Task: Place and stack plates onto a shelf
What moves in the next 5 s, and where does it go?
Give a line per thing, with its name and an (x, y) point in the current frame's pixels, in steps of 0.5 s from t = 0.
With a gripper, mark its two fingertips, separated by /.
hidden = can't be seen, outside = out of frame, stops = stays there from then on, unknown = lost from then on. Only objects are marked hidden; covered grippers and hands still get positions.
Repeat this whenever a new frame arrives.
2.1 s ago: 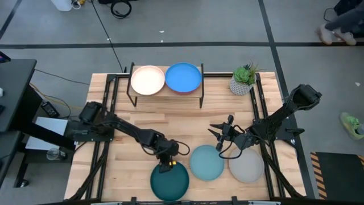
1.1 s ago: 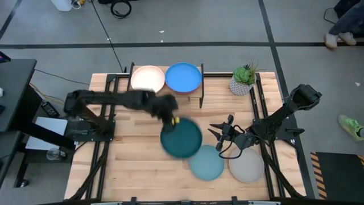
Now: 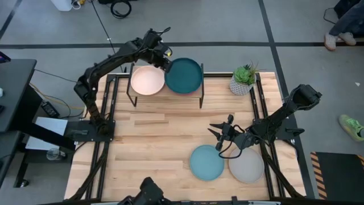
light blue plate: (207, 163) (207, 163) (207, 163) (207, 163) (207, 163) (206, 163) (200, 156) (187, 144) (171, 118) (155, 84) (146, 68)
robot's left gripper: (171, 66)/(171, 67) (171, 59)/(173, 62) (189, 114)/(187, 119) (189, 152)/(185, 156) (190, 159)/(185, 162) (190, 161)/(186, 163) (184, 161)/(184, 161) (177, 154)/(176, 154) (169, 137)/(169, 137) (154, 87)/(154, 87) (146, 84)/(147, 84)
robot's right gripper: (208, 128)/(209, 125) (208, 128)/(209, 125) (209, 131)/(210, 127) (211, 135)/(213, 131) stops

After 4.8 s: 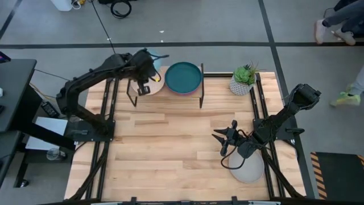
light blue plate: (146, 64) (147, 73) (147, 77) stops
robot's left gripper: (148, 79)/(148, 79) (149, 91)/(149, 91) (148, 89)/(148, 92) (146, 86)/(146, 92) (145, 83)/(146, 89) (165, 112)/(163, 118) (163, 138)/(160, 143) (160, 145)/(158, 150) (159, 144)/(157, 150) (158, 144)/(156, 150) (162, 145)/(160, 150)
robot's right gripper: (212, 134)/(214, 131) (212, 134)/(214, 131) (212, 134)/(214, 131) (212, 134)/(214, 131) (212, 134)/(214, 131) (206, 143)/(207, 139) (228, 152)/(228, 147) (238, 151)/(237, 146) (238, 152)/(238, 150) stops

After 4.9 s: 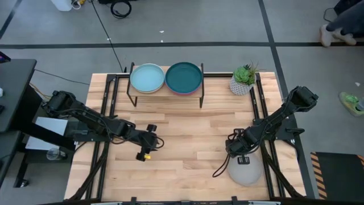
light grey plate: (245, 168) (230, 160) (216, 153) (209, 150) (206, 150) (204, 151) (199, 148) (179, 123) (159, 95) (148, 79) (147, 76)
robot's left gripper: (159, 144)/(157, 150) (172, 141)/(170, 147) (175, 145)/(172, 150) (189, 146)/(186, 152) (197, 143)/(194, 146) (197, 147)/(196, 147) (194, 149)/(193, 149) (173, 133)/(172, 134) (154, 96)/(154, 97) (143, 78)/(143, 80) (145, 80)/(146, 87)
robot's right gripper: (238, 151)/(238, 149) (234, 148)/(234, 148) (224, 140)/(224, 140) (217, 138)/(217, 138) (214, 138)/(214, 138) (211, 138)/(212, 137) (214, 135)/(216, 133) (224, 120)/(226, 117) (215, 131)/(216, 128) (211, 135)/(211, 132) (209, 137)/(209, 134)

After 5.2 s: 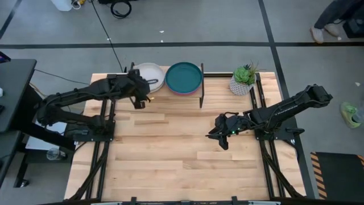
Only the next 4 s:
robot's left gripper: (147, 83)/(149, 91) (151, 91)/(152, 98) (148, 103)/(149, 108) (137, 109)/(138, 115) (141, 113)/(141, 118) stops
robot's right gripper: (209, 137)/(209, 134) (209, 127)/(209, 124) (216, 114)/(216, 113) (223, 109)/(223, 108) stops

